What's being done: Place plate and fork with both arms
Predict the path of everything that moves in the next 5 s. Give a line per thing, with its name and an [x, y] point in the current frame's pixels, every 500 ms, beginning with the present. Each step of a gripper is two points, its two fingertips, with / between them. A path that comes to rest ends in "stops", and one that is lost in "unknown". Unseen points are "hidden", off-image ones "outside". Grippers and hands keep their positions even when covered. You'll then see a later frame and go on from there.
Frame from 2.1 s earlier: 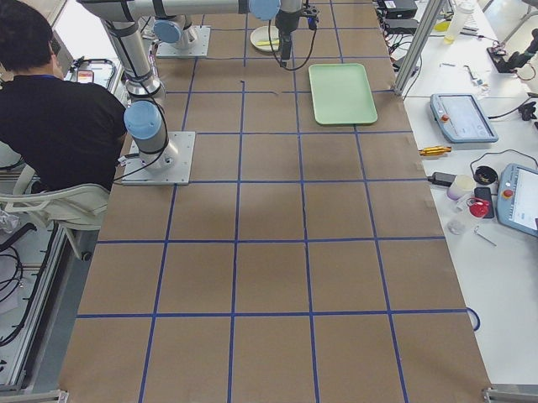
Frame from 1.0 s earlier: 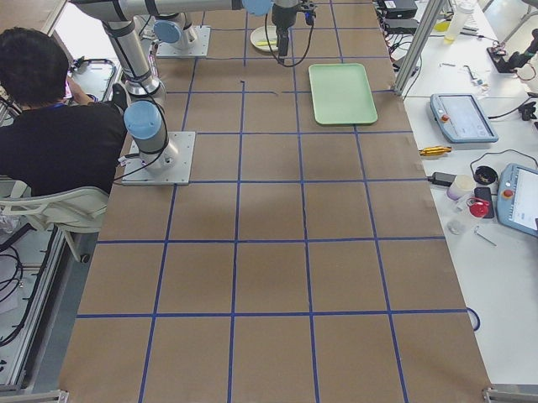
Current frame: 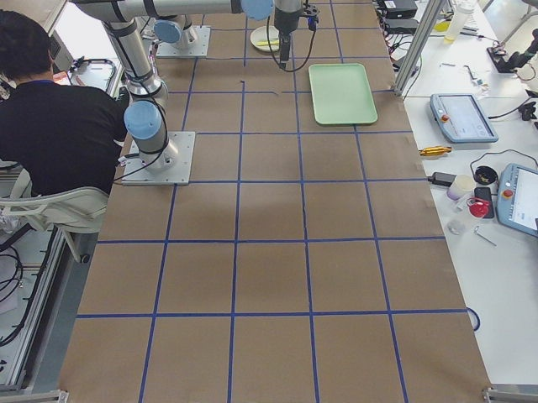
white round plate: [266, 39] [266, 39] [266, 39] [266, 39] [268, 39] [269, 39] [270, 39] [292, 44] [315, 49] [333, 64] [339, 82]
yellow plastic fork: [269, 42] [269, 42] [269, 42] [269, 42] [270, 42] [271, 43] [272, 43] [295, 48] [318, 54] [335, 70] [341, 87]
pale green spoon: [270, 39] [270, 39] [270, 39] [270, 39] [271, 40] [272, 40] [273, 40] [296, 46] [319, 51] [336, 67] [342, 85]
robot's left gripper: outside/[280, 4] outside/[281, 6] outside/[283, 3] [273, 13]/[276, 20] [269, 25]/[272, 30] [269, 29]/[270, 33] [272, 27]/[272, 28] [284, 19]/[284, 19] [309, 30]/[310, 30] [331, 58]/[331, 58] [336, 73]/[336, 73]

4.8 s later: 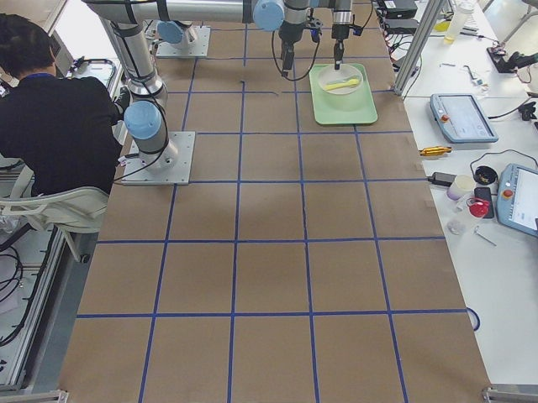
yellow plastic fork: [341, 85] [340, 91] [339, 96] stops
pale green spoon: [343, 82] [341, 89] [340, 93] stops
robot's left gripper: [335, 69]/[336, 69] [335, 76]/[335, 76] [336, 74]/[337, 75] [333, 43]/[333, 51] [324, 34]/[323, 42] stops
robot's right gripper: [283, 61]/[284, 76] [284, 61]/[284, 77] [290, 62]/[291, 77] [319, 72]/[320, 87] [340, 77]/[340, 88] [342, 84]/[342, 95] [345, 86]/[344, 96] [343, 88]/[343, 98] stops

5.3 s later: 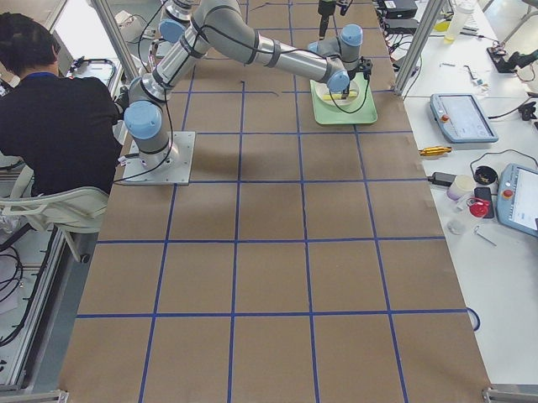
yellow plastic fork: [339, 96] [339, 92] [340, 89] [340, 97] [340, 108] [340, 115] stops
robot's left gripper: [321, 35]/[320, 43] [321, 35]/[320, 44] [321, 35]/[320, 44] [322, 34]/[320, 43] [322, 32]/[320, 40] [322, 31]/[320, 39] [319, 27]/[317, 36] [306, 14]/[307, 25] [288, 4]/[292, 15] [287, 2]/[290, 13] outside/[291, 4]
robot's right gripper: [343, 92]/[343, 99] [343, 93]/[343, 95] [343, 88]/[343, 90] [343, 100]/[344, 102] [340, 112]/[341, 115] [345, 113]/[346, 116] [342, 106]/[346, 116] [322, 85]/[326, 99] [299, 67]/[302, 82] [285, 55]/[288, 70] [284, 54]/[287, 69]

